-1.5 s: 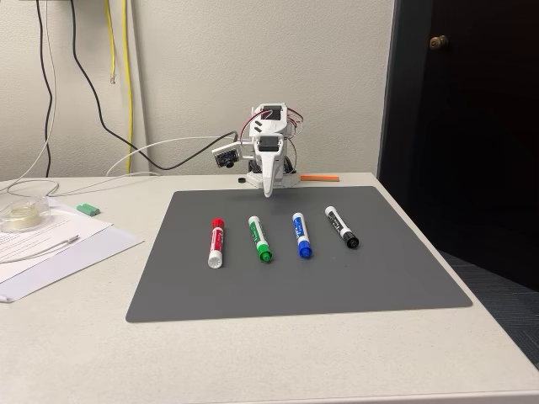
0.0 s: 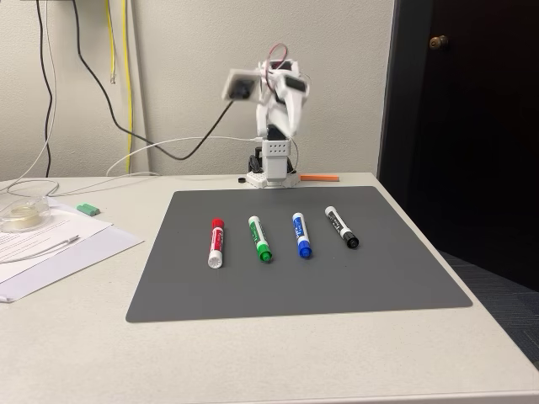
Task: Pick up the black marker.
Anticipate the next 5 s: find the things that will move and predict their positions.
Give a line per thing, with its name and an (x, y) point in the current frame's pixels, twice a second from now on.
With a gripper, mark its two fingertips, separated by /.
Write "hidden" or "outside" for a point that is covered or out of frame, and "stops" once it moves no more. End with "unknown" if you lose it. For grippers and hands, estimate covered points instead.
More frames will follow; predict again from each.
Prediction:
black marker: (341, 227) (341, 227) (341, 227) (341, 227) (341, 227) (339, 226) (338, 220) (336, 205) (328, 158) (307, 114) (302, 101)
robot gripper: (291, 138)/(293, 136) (307, 166)/(315, 165) (323, 195)/(337, 194) (329, 214)/(352, 211) (328, 225)/(356, 219) (329, 229)/(343, 226) (329, 228)/(340, 225) (329, 220)/(338, 217) (328, 183)/(339, 180) (315, 135)/(322, 130) (314, 121)/(319, 114)

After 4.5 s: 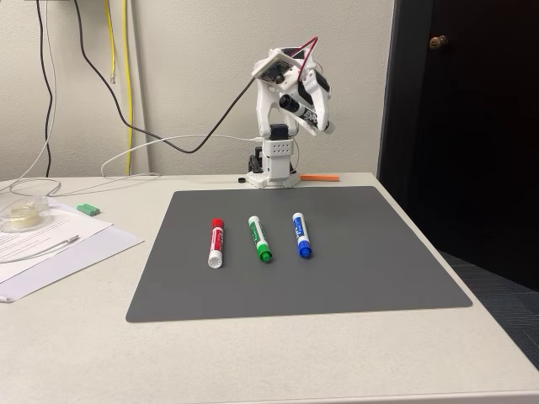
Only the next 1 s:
black marker: (307, 114) (302, 101) (296, 97)
robot gripper: (315, 135)/(322, 130) (314, 121)/(319, 114) (308, 115)/(312, 108)

